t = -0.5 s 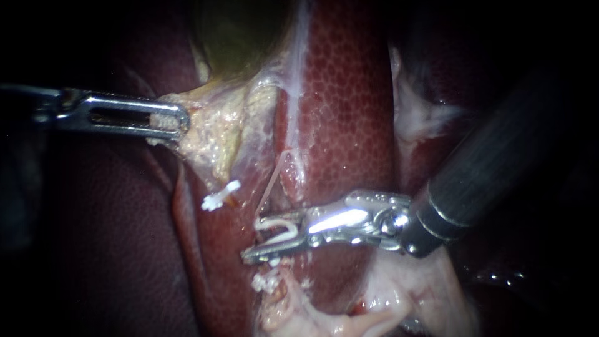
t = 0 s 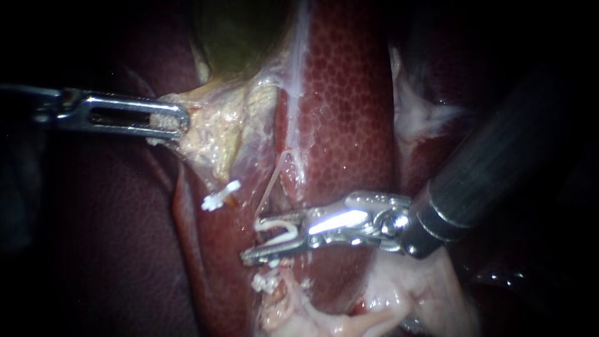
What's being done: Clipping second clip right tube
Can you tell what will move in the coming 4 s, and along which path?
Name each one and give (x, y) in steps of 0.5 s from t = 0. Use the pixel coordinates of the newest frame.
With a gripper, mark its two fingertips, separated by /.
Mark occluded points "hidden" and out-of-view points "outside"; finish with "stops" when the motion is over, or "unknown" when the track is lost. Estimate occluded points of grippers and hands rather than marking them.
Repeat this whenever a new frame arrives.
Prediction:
white surgical clip: (274, 235) (304, 230) (334, 226) (333, 228) (312, 234) (297, 240) (290, 244) (293, 238) (294, 235)
thin pink tube: (269, 196) (283, 197) (297, 198) stops
right gripper: (256, 224)/(242, 257) (283, 218)/(273, 253) (310, 213)/(304, 249) (310, 215)/(305, 250) (290, 222)/(285, 256) (276, 228)/(270, 261) (268, 234)/(263, 262) (266, 237)/(265, 248) (265, 233)/(264, 242)

